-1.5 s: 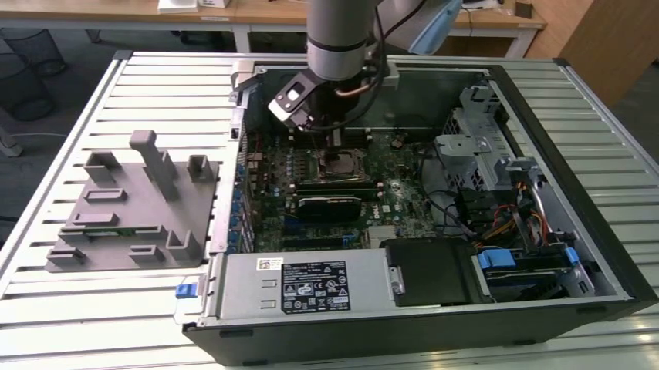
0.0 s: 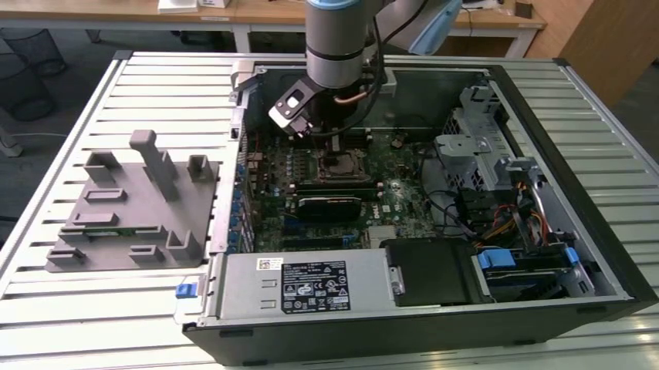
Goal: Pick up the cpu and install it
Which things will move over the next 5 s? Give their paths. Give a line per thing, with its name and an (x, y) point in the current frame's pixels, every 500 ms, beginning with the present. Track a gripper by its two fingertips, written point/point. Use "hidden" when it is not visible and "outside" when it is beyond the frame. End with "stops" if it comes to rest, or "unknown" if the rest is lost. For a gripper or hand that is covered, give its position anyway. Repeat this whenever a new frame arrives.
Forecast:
gripper: (329, 167)/(329, 167) (329, 167)/(329, 167) (330, 165)/(329, 165) (330, 164)/(330, 163) (330, 162)/(330, 162) (334, 162)/(334, 162) (339, 162)/(338, 162) (343, 162)/(343, 162) stops

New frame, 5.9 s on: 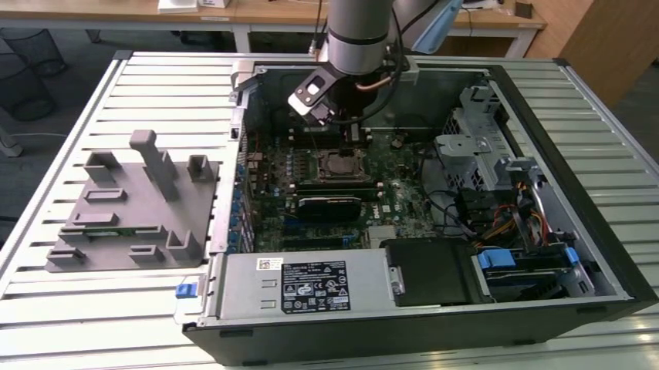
gripper: (345, 158)/(345, 158) (345, 158)/(345, 158) (345, 156)/(345, 156) (346, 152)/(346, 152) (347, 147)/(347, 147) (348, 142)/(348, 142) stops

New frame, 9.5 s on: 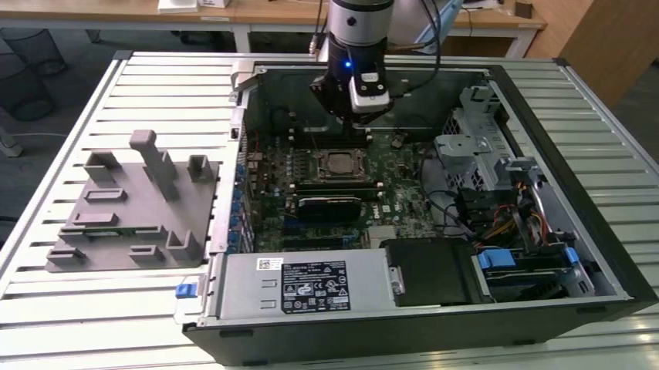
gripper: (347, 140)/(347, 140) (347, 139)/(346, 139) (347, 139)/(346, 139) (346, 139)/(346, 139) (345, 139)/(344, 139) (339, 139)/(338, 139) (330, 139)/(330, 139) (326, 140)/(325, 140) (320, 140)/(320, 140) (313, 140)/(313, 140) (309, 139)/(308, 139)

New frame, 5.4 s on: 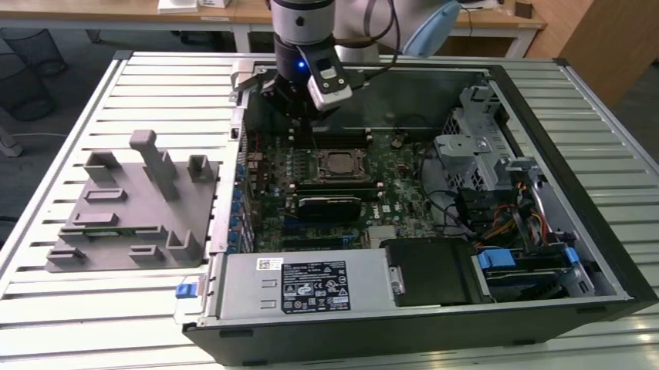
thin metal socket lever: (314, 141) (314, 141) (314, 141) (314, 141) (314, 141) (314, 141) (317, 140) (322, 139) (329, 141) (336, 143) (336, 143)
gripper: (305, 139)/(305, 139) (303, 138)/(302, 138) (302, 137)/(302, 137) (300, 136)/(300, 136) (299, 134)/(299, 134) (301, 133)/(300, 133) (308, 133)/(307, 133) (316, 133)/(316, 133) (320, 133)/(320, 133) stops

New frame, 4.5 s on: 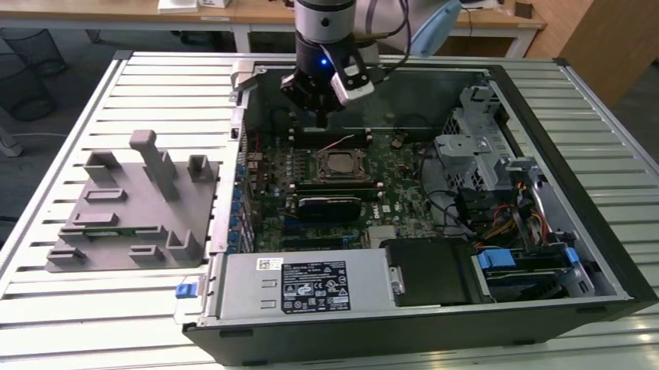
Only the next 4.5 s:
gripper: (321, 129)/(320, 129) (322, 130)/(322, 130) (325, 131)/(324, 131) (326, 133)/(325, 133) (328, 135)/(328, 135) (329, 138)/(328, 138) (332, 138)/(332, 138) stops

